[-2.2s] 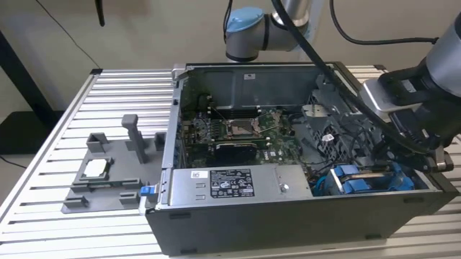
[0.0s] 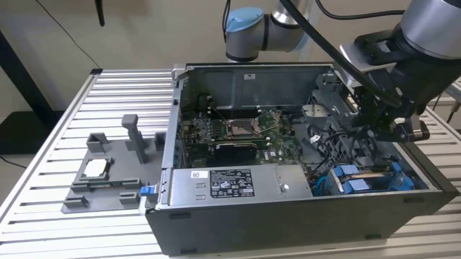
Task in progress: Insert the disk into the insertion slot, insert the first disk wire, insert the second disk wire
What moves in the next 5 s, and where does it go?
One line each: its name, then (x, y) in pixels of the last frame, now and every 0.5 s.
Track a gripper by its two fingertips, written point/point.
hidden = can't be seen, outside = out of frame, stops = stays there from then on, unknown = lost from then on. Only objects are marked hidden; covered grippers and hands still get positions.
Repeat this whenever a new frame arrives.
black disk cable: (332, 140) (331, 140) (331, 140) (331, 140) (331, 140) (331, 140) (331, 140) (334, 141) (337, 142) (341, 144) (344, 146)
gripper: (358, 125)/(363, 136) (353, 121)/(358, 131) (352, 123)/(357, 133) (349, 123)/(354, 133) (345, 124)/(350, 134) (345, 125)/(348, 133) (345, 127)/(347, 133) (348, 132)/(349, 135) (354, 138)/(355, 141) (360, 144)/(362, 147) (367, 149)/(369, 152)

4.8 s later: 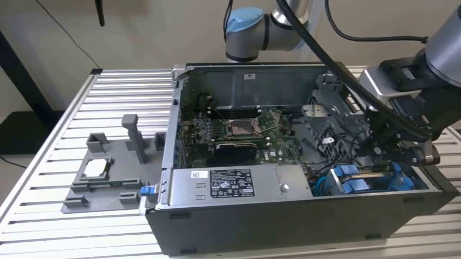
gripper: (365, 148)/(367, 151) (367, 151)/(369, 154) (369, 154)/(370, 157) (370, 157)/(372, 161) (371, 161)/(373, 164) (370, 161)/(372, 164) (370, 160)/(372, 163) (372, 160)/(373, 163) (374, 160)/(375, 163) (377, 155)/(378, 158) (382, 147)/(384, 150)

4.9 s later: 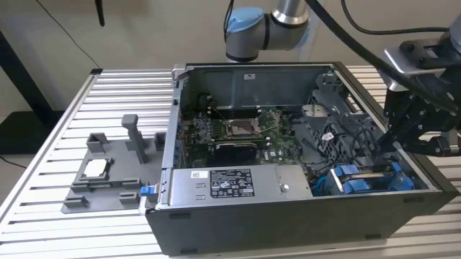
black disk cable: (345, 140) (345, 139) (345, 139) (338, 139) (333, 140) stops
gripper: (381, 149)/(382, 152) (387, 141)/(389, 144) (385, 141)/(387, 145) (389, 136)/(391, 139) (391, 130)/(395, 137) (390, 127)/(396, 139) (384, 126)/(390, 137) (369, 123)/(374, 134) (354, 120)/(359, 131) (344, 118)/(348, 128) (343, 118)/(348, 128)

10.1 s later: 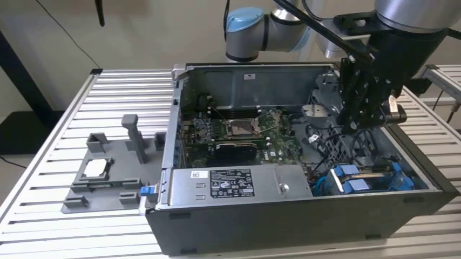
gripper: (342, 123)/(347, 132) (343, 128)/(345, 132) (344, 129)/(346, 132) (348, 133)/(349, 133) (348, 130)/(349, 132) (343, 123)/(349, 133) (344, 123)/(350, 133) (347, 127)/(348, 129) (349, 129)/(349, 130) (348, 128)/(350, 130) (345, 121)/(353, 134)

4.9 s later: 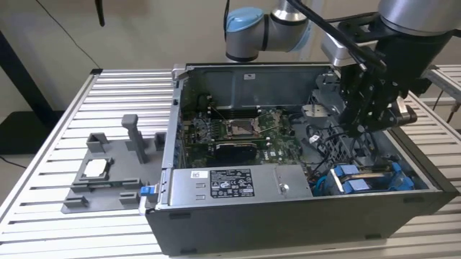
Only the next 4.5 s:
gripper: (346, 123)/(352, 133) (342, 120)/(350, 132) (341, 120)/(348, 132) (343, 124)/(346, 128) (343, 125)/(345, 127) (343, 125)/(345, 127) (343, 125)/(345, 127) (344, 127)/(346, 130) (348, 132)/(350, 135) (355, 139)/(357, 142)

